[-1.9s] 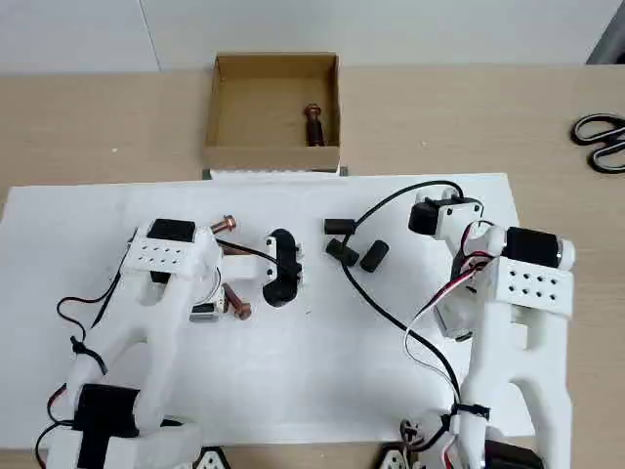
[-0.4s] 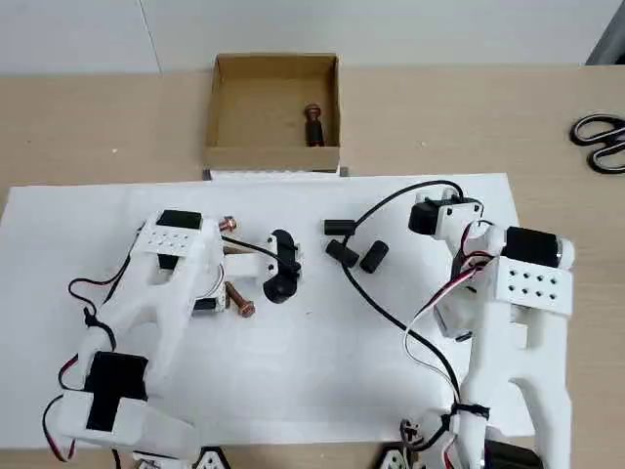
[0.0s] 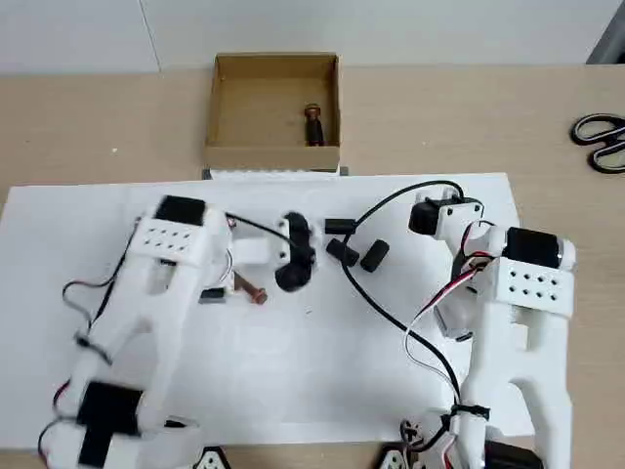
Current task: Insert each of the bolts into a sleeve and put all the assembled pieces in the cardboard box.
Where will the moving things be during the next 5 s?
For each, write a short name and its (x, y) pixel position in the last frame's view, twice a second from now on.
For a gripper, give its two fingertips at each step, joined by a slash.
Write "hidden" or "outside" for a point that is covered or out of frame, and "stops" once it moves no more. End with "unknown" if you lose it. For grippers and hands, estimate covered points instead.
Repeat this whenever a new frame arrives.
copper bolt: hidden hidden (225, 215) hidden (230, 237) (252, 246) (270, 256) (276, 262) (281, 281) (286, 298) (288, 302)
black sleeve: (459, 329) hidden (427, 287) (377, 296) (341, 309) hidden hidden hidden hidden hidden hidden
left gripper: (213, 281)/(214, 296) (211, 277)/(218, 290) (215, 213)/(229, 217) (203, 211)/(223, 209) (207, 220)/(226, 211) (230, 230)/(250, 220) (250, 239)/(270, 229) (257, 245)/(279, 236) (265, 265)/(286, 260) (272, 282)/(291, 281) (274, 287)/(293, 289)
right gripper: (447, 330)/(467, 320) (451, 322)/(472, 315) (416, 294)/(438, 287) (364, 301)/(387, 292) (318, 313)/(340, 303) (299, 313)/(322, 304) (297, 311)/(319, 301) (295, 312)/(317, 302) (291, 317)/(313, 306) (287, 321)/(310, 310) (287, 321)/(310, 311)

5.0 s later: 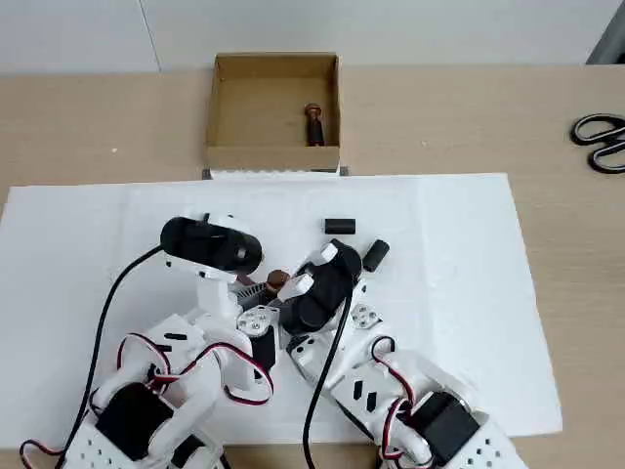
copper bolt: (288, 302) hidden hidden hidden hidden (304, 78) hidden hidden hidden hidden (303, 106)
black sleeve: hidden hidden hidden hidden (333, 215) (312, 121) hidden hidden hidden hidden (304, 113)
left gripper: (274, 287)/(293, 289) (261, 271)/(291, 276) (241, 260)/(270, 265) (215, 270)/(226, 272) (215, 282)/(228, 285) (215, 284)/(228, 287) (215, 285)/(228, 288) (215, 285)/(228, 288) (215, 285)/(228, 288) (210, 284)/(223, 287) (205, 283)/(218, 285)
right gripper: (287, 321)/(310, 311) (289, 318)/(311, 307) (297, 310)/(319, 299) (322, 284)/(344, 276) (322, 221)/(344, 213) (302, 127)/(322, 121) (285, 93)/(304, 87) (282, 112)/(305, 105) (288, 140)/(316, 131) (304, 193)/(332, 181) (325, 242)/(352, 229)

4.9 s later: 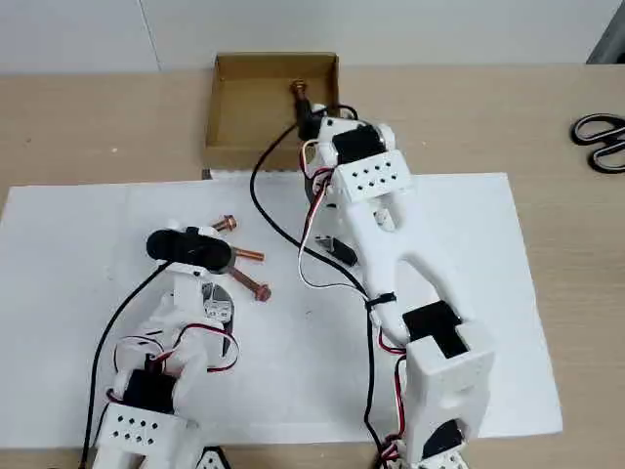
black sleeve: hidden (374, 256) (374, 256) (374, 256) (372, 254) (375, 204) (418, 255) (439, 289) (439, 306) (438, 320) (438, 320)
left gripper: (205, 283)/(218, 285) (205, 283)/(218, 285) (205, 283)/(218, 285) (205, 283)/(218, 285) (205, 283)/(218, 285) (199, 273)/(212, 275) (183, 245)/(196, 247) (181, 230)/(195, 235) (179, 212)/(195, 226) (181, 201)/(197, 221) (197, 216)/(210, 236)
right gripper: (321, 241)/(349, 228) (338, 243)/(367, 236) (353, 245)/(383, 246) (361, 247)/(388, 254) (363, 248)/(383, 255) (364, 198)/(386, 203) (408, 248)/(429, 253) (428, 282)/(450, 287) (428, 299)/(450, 304) (428, 313)/(450, 318) (428, 313)/(450, 318)

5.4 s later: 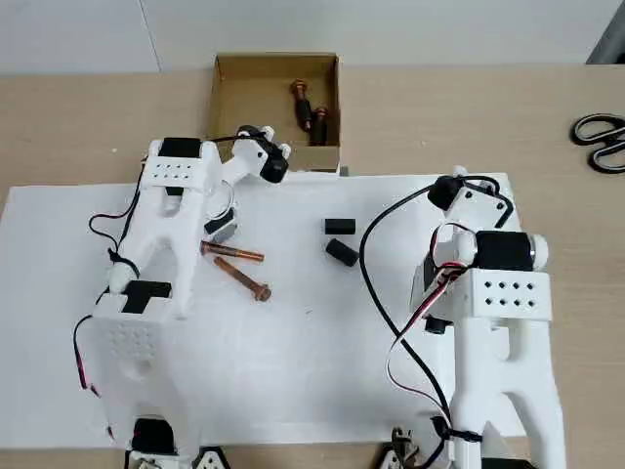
copper bolt: (207, 233) hidden hidden hidden hidden (246, 234) (257, 247) (271, 263) (286, 277) (296, 291) (302, 309)
black sleeve: (438, 320) (438, 320) (438, 320) hidden (414, 278) (380, 294) hidden hidden hidden hidden hidden
left gripper: (203, 223)/(216, 243) (207, 225)/(215, 240) (208, 212)/(217, 225) (209, 174)/(220, 185) (215, 195)/(232, 203) (232, 220)/(252, 219) (241, 234)/(262, 229) (254, 248)/(275, 242) (271, 263)/(292, 258) (280, 278)/(301, 276) (286, 296)/(305, 299)
right gripper: (428, 313)/(450, 318) (428, 313)/(450, 318) (424, 307)/(447, 311) (411, 284)/(434, 285) (402, 284)/(427, 282) (364, 297)/(390, 290) (328, 324)/(351, 314) (303, 340)/(326, 328) (297, 336)/(320, 325) stops

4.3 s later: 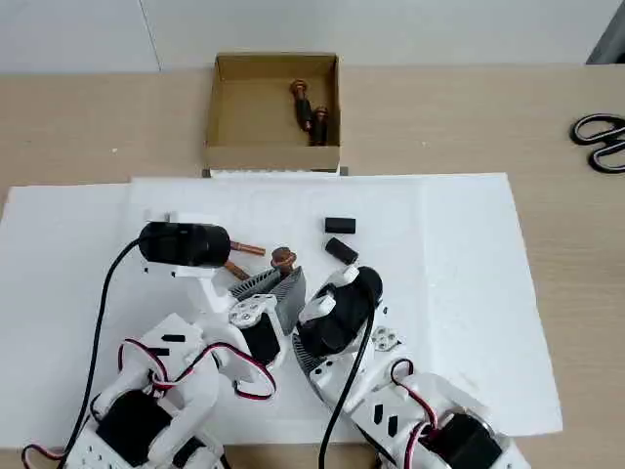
copper bolt: (294, 283) (300, 302) (305, 320) (311, 333) (318, 331) (335, 316) (341, 260) (313, 151) (294, 101) (285, 82) (237, 125)
black sleeve: hidden hidden hidden hidden hidden hidden (342, 250) (312, 156) (294, 106) (285, 86) (242, 131)
left gripper: (278, 271)/(300, 267) (284, 289)/(304, 290) (289, 306)/(308, 312) (292, 314)/(317, 338) (274, 299)/(292, 315) (234, 284)/(245, 287) (221, 293)/(234, 294) stops
right gripper: (297, 335)/(319, 324) (297, 337)/(320, 326) (298, 338)/(320, 328) (300, 340)/(323, 329) (304, 334)/(327, 324) (321, 316)/(344, 308) (326, 262)/(350, 255) (300, 162)/(322, 156) (283, 113)/(304, 107) (275, 93)/(300, 85) (283, 109)/(312, 99)

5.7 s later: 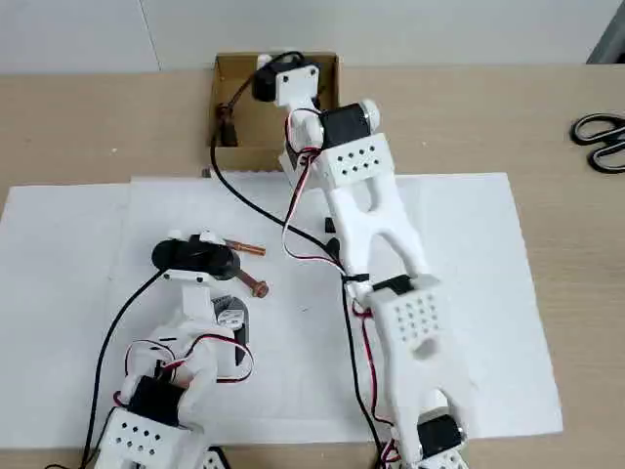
black sleeve: (342, 252) (342, 252) (342, 252) (342, 252) (340, 253) (337, 247) (335, 229) (377, 256) (420, 289) (427, 322) (435, 323)
left gripper: (224, 296)/(236, 298) (224, 296)/(236, 298) (224, 296)/(236, 298) (224, 296)/(236, 298) (224, 296)/(236, 298) (222, 294)/(235, 296) (219, 290)/(231, 291) (207, 266)/(221, 267) (209, 252)/(223, 259) (201, 282)/(207, 301) (213, 279)/(212, 302)
right gripper: (292, 168)/(319, 154) (315, 219)/(339, 203) (321, 239)/(343, 222) (324, 251)/(343, 234) (327, 259)/(343, 243) (328, 252)/(341, 237) (324, 234)/(339, 219) (365, 260)/(381, 246) (408, 293)/(425, 279) (415, 326)/(432, 312) (423, 327)/(440, 314)

